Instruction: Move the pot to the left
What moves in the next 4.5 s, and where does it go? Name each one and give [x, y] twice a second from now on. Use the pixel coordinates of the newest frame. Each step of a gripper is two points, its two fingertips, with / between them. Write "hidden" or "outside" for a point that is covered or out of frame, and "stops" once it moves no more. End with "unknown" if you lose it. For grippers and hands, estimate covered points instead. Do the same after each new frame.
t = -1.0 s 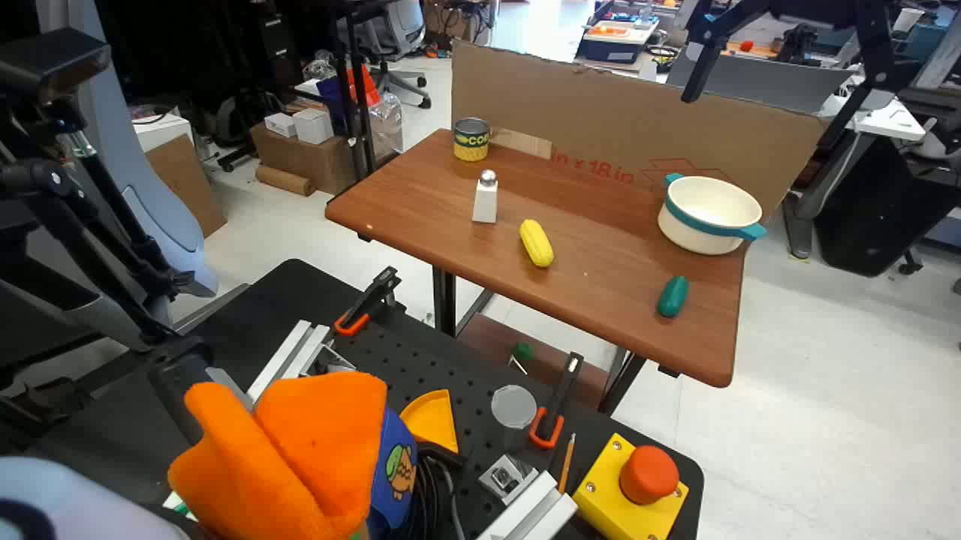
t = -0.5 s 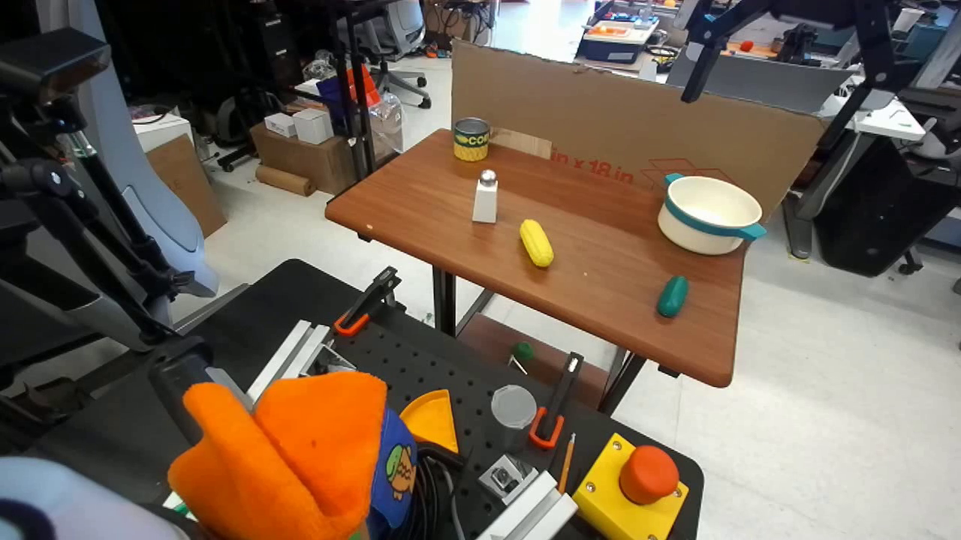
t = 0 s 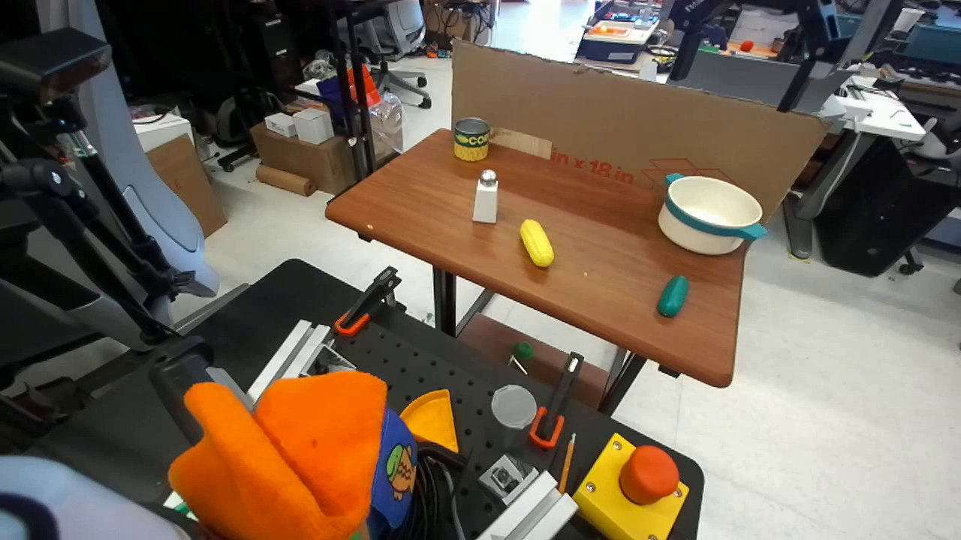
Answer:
white pot with teal handles: [710, 214] [710, 214] [710, 214] [710, 214] [707, 216] [686, 217] [635, 204] [583, 189] [575, 187] [575, 187]
black robot gripper: [674, 79]/[782, 111] [666, 133]/[739, 157] [660, 160]/[717, 177] [654, 184]/[697, 195] [652, 202]/[677, 207] [648, 200]/[653, 202] [600, 188]/[605, 189] [551, 175]/[556, 176] [533, 168]/[550, 177] [533, 112]/[573, 135]

